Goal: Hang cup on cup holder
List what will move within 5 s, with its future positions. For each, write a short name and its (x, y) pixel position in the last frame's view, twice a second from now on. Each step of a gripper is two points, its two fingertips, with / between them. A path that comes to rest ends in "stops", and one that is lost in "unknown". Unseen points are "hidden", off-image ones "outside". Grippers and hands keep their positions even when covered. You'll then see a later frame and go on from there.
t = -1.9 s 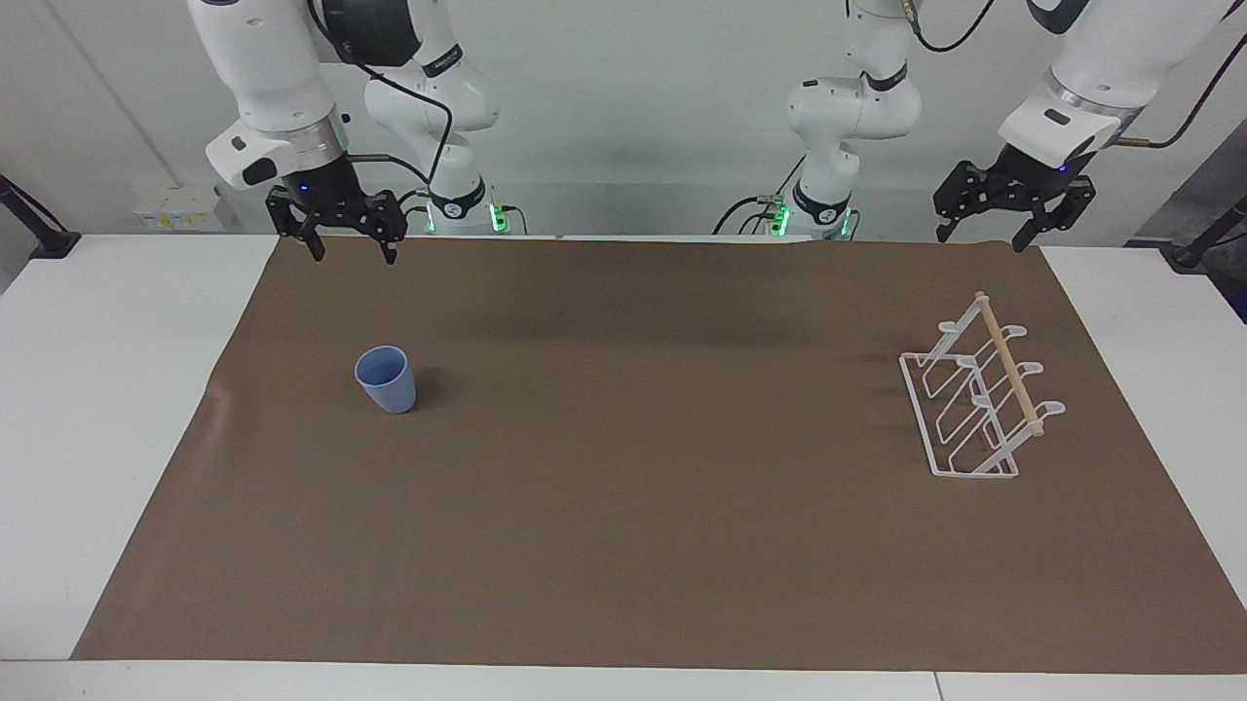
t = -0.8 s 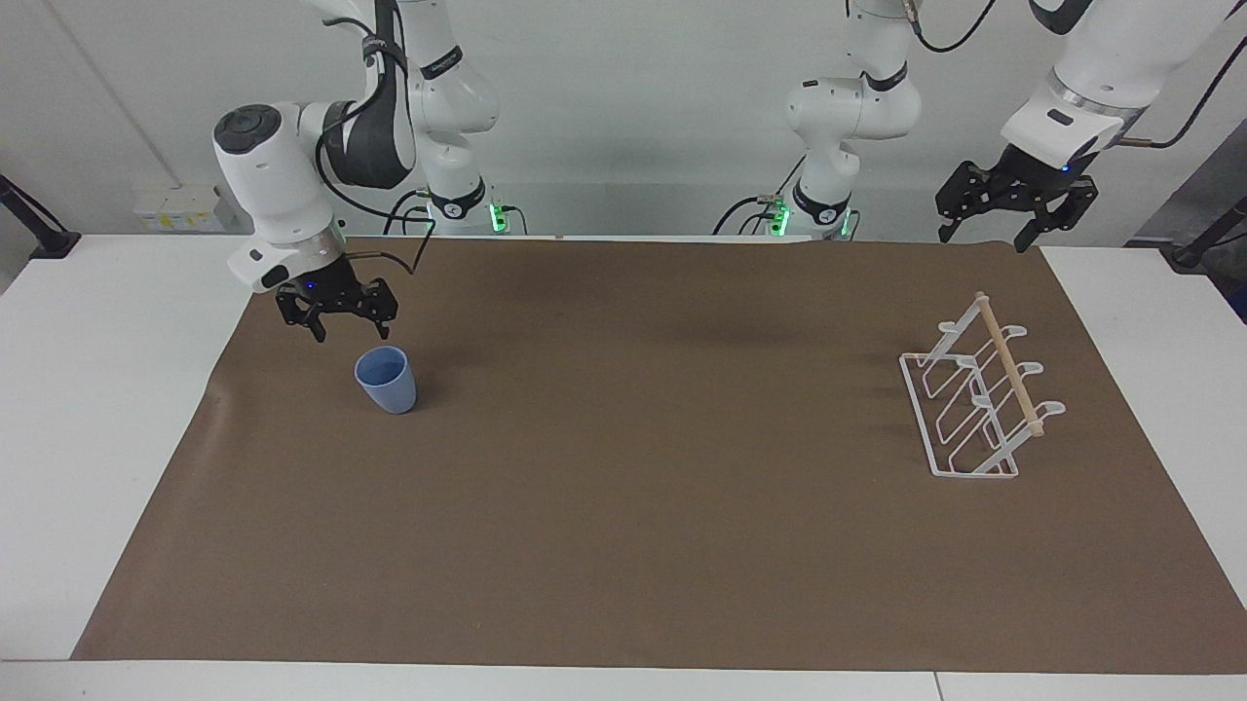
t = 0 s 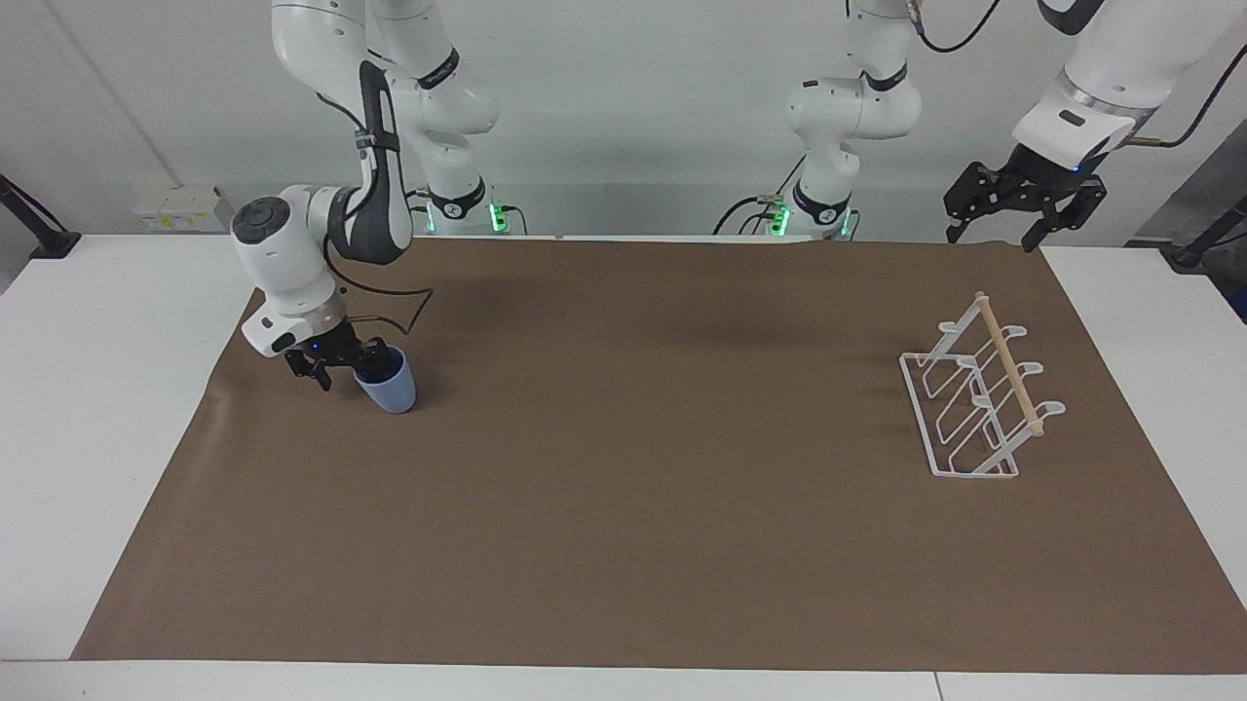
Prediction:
blue plastic cup: (386, 378) (384, 378) (401, 352) (409, 349) (680, 233) (828, 180) (863, 201) (870, 211) (883, 212) stops
robot's left gripper: (955, 238)/(1025, 245) (955, 238)/(1025, 245) (955, 238)/(1025, 245) (955, 238)/(1025, 245) (955, 238)/(1025, 245) (955, 238)/(1025, 245) (955, 238)/(1025, 245) (949, 234)/(1021, 248) (931, 220)/(995, 261) (929, 223)/(978, 271) (877, 211)/(912, 262)
robot's right gripper: (332, 389)/(379, 387) (357, 378)/(363, 377) (371, 348)/(374, 347) (521, 267)/(524, 266) (715, 205)/(718, 203) (805, 189)/(808, 187) (819, 212)/(822, 211) (830, 221)/(832, 220) (839, 222)/(842, 220) stops

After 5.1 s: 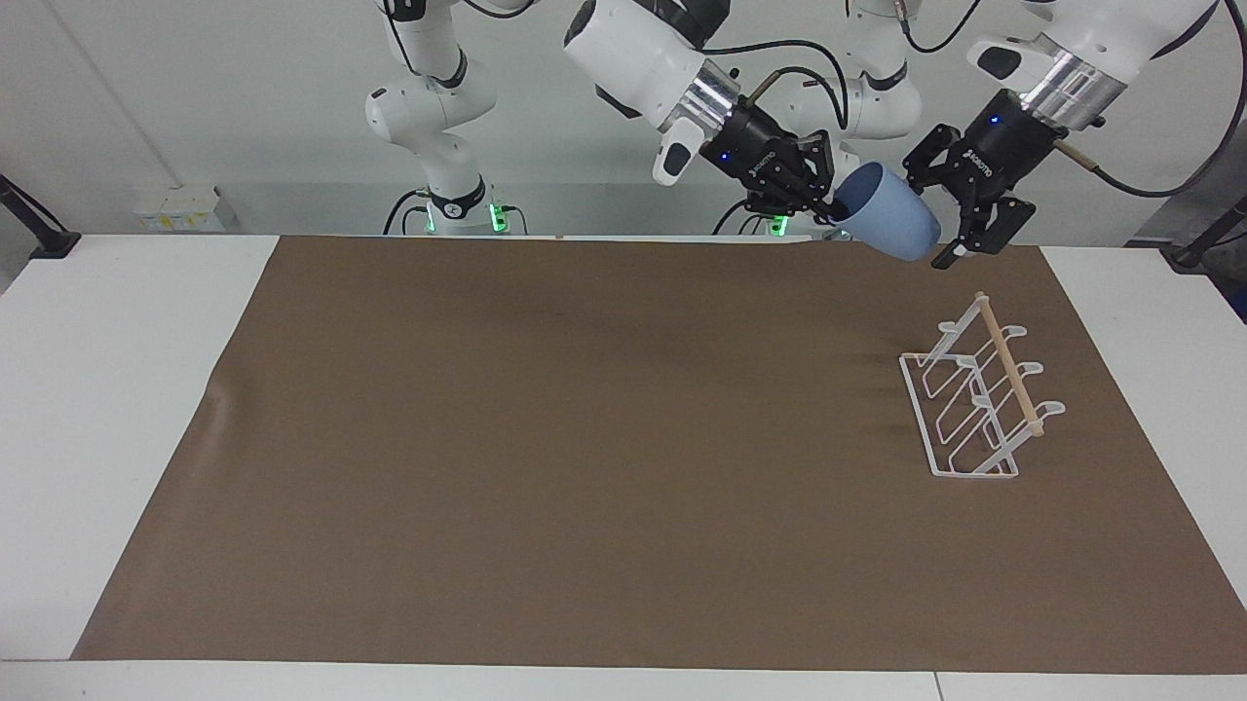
blue plastic cup: (885, 212) (885, 212) (885, 210) (904, 220) (954, 256) (1004, 310) (1029, 354) (1037, 366) (1032, 371) (1011, 386) (961, 414)
robot's left gripper: (867, 209)/(899, 259) (869, 214)/(890, 256) (871, 217)/(892, 256) (890, 224)/(913, 264) (957, 246)/(993, 282) (1014, 303)/(1051, 336) (1035, 342)/(1078, 375) (1038, 350)/(1069, 383) (1042, 353)/(1070, 385) (1025, 365)/(1046, 399) (1021, 360)/(1047, 401)
robot's right gripper: (842, 220)/(845, 218) (843, 220)/(845, 218) (831, 225)/(859, 206) (822, 229)/(863, 200) (767, 253)/(808, 216) (582, 249)/(624, 215) (393, 270)/(455, 256) (341, 283)/(398, 278) (339, 294)/(390, 291) stops

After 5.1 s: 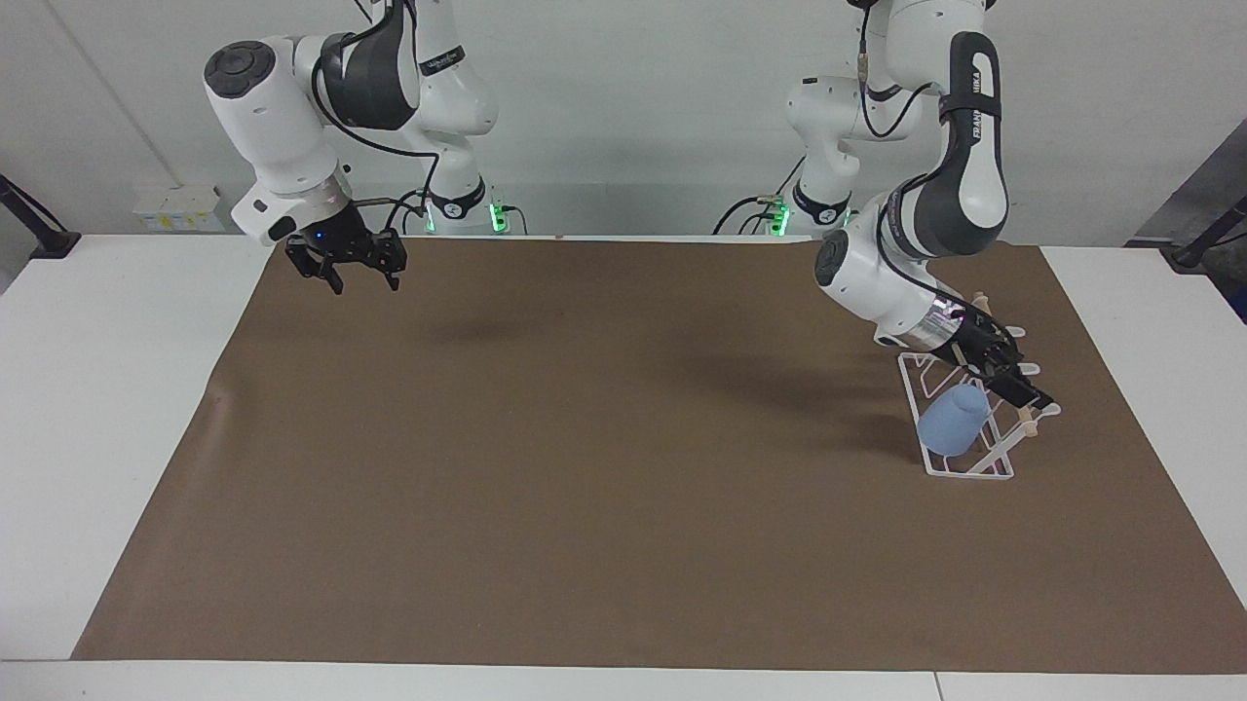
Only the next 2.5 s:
robot's left gripper: (1021, 360)/(1048, 400) (1010, 330)/(1059, 362) (1002, 303)/(1072, 326) (962, 265)/(1033, 275) (954, 253)/(1023, 258) (959, 246)/(1029, 251)

